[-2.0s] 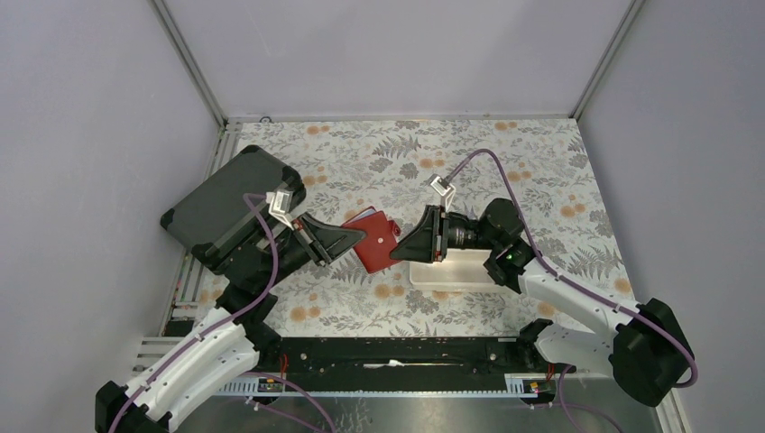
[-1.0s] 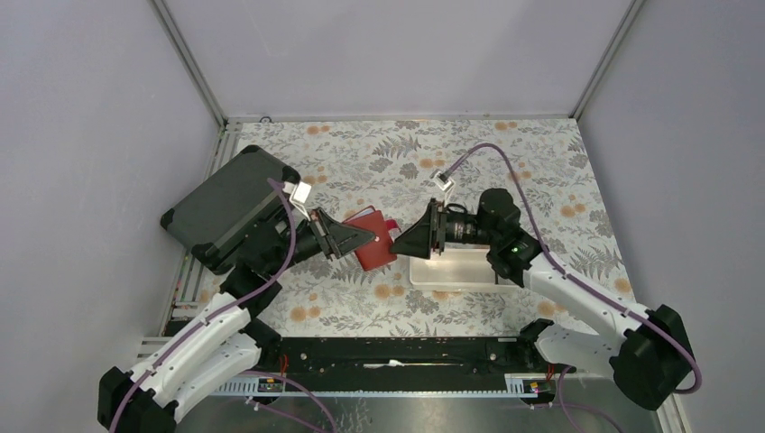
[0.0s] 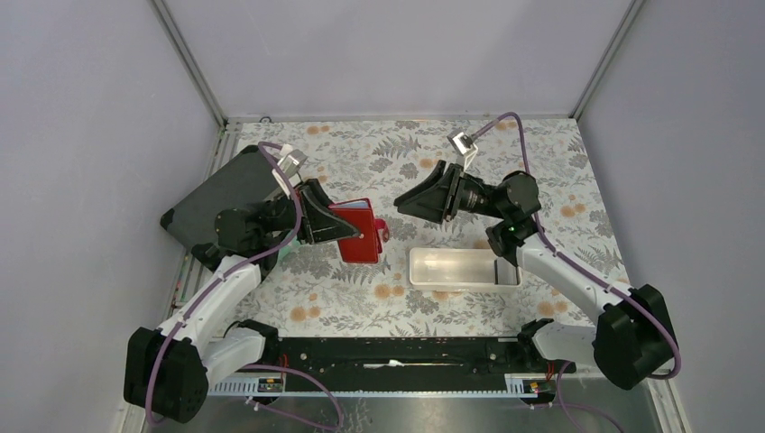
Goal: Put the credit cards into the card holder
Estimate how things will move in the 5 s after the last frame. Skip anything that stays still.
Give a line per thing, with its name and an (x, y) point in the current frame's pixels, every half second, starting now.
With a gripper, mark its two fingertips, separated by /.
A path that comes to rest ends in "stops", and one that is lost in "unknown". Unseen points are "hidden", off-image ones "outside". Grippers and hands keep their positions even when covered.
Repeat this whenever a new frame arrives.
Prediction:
robot's left gripper: (361, 225)/(360, 228) (362, 225)/(361, 228) (363, 226)/(361, 229) (363, 226)/(362, 229) (364, 226)/(362, 229) (361, 217)/(359, 230) (356, 219)/(356, 221) (355, 216)/(355, 218) stops
robot's right gripper: (397, 207)/(394, 201) (383, 220)/(380, 214) (375, 231)/(371, 225) (371, 235)/(366, 229) (366, 237)/(364, 233) (362, 235)/(362, 234) (361, 231)/(361, 231) (360, 228)/(359, 226) (360, 226)/(359, 223) (356, 221)/(356, 219) (354, 219)/(353, 216)

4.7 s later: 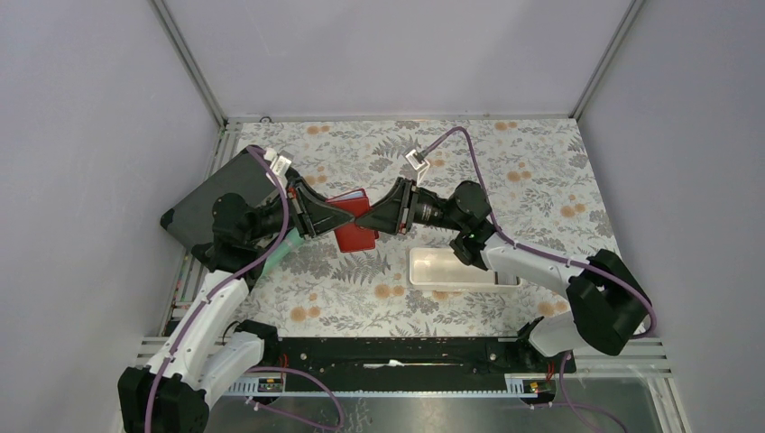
robot's right gripper: (354, 220)/(354, 217) (353, 219)/(353, 216) (355, 218)/(354, 215) (363, 214)/(363, 212) (364, 213)/(364, 210) (369, 214)/(372, 205) (390, 211)/(392, 200) (386, 217)/(385, 212) (378, 219)/(377, 214) (374, 220)/(372, 215) (371, 217)/(370, 213)

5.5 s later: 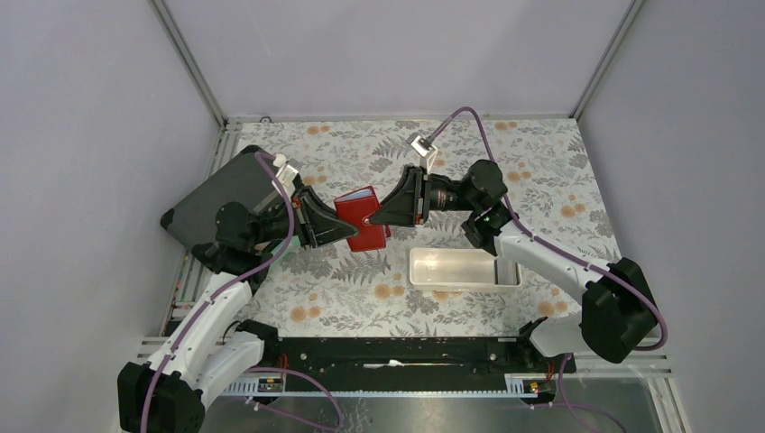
robot's right gripper: (369, 218)/(368, 215) (369, 222)/(368, 220) (369, 225)/(369, 221) (368, 222)/(368, 219) (368, 223)/(368, 220) (365, 225)/(365, 222) (363, 225)/(364, 223) (358, 222)/(359, 220) (352, 223)/(353, 221) (351, 220)/(352, 218) (347, 212)/(349, 210)

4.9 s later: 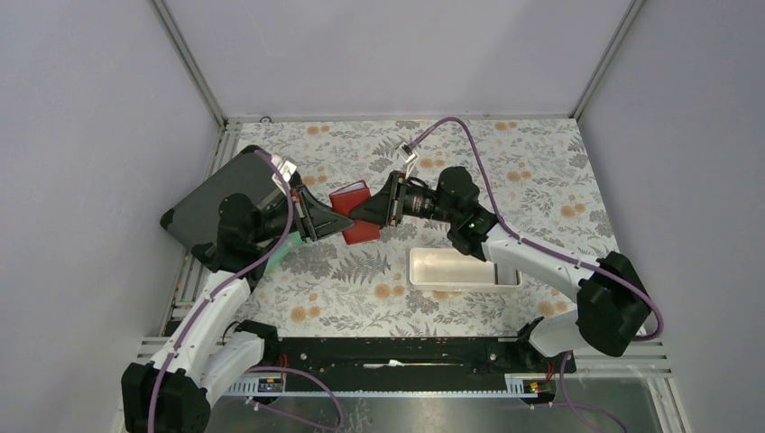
robot's right gripper: (348, 213)/(350, 211) (346, 208)/(349, 207) (364, 207)/(384, 195) (382, 210)/(394, 202) (384, 212)/(390, 206) (383, 211)/(387, 206) (381, 215)/(384, 211) (380, 214)/(382, 210) (379, 214)/(382, 210) stops

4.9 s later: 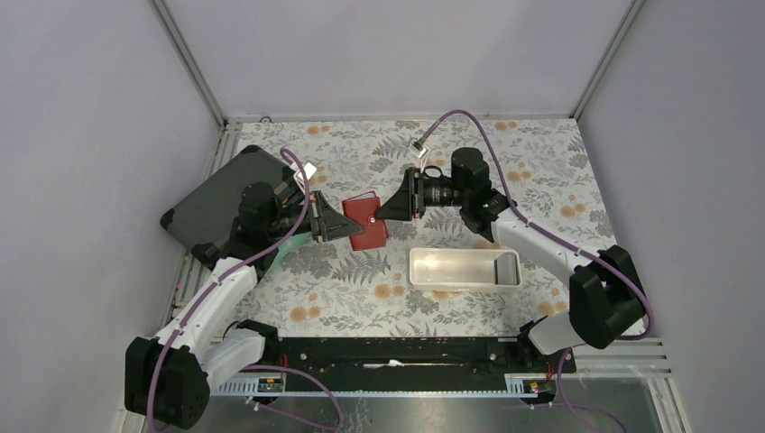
red card holder: (365, 221) (365, 221) (366, 222) (365, 220) (363, 221) (365, 221) (360, 221) (356, 256) (356, 264) stops
robot's left gripper: (362, 227)/(363, 227) (362, 227)/(363, 227) (362, 228)/(363, 228) (362, 226)/(363, 227) (361, 227)/(362, 227) (361, 227)/(363, 227) (358, 226)/(360, 226) (354, 263)/(357, 261) stops
robot's right gripper: (374, 214)/(377, 212) (372, 217)/(374, 215) (371, 219)/(374, 216) (368, 216)/(372, 215) (368, 218)/(373, 217) (365, 226)/(368, 225) (368, 216)/(380, 213) (370, 231)/(385, 225) (365, 261)/(377, 255) (363, 256)/(372, 251) (367, 256)/(371, 253)

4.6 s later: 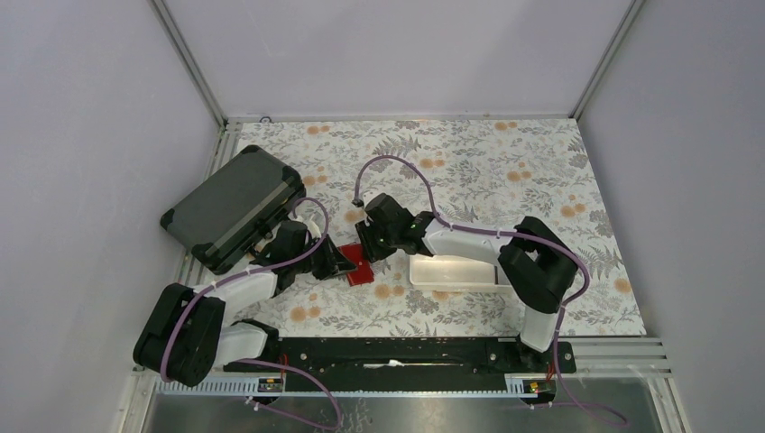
robot's right gripper: (364, 256)/(371, 252) (366, 255)/(370, 253) (368, 254)/(368, 254) (363, 259)/(363, 259) stops

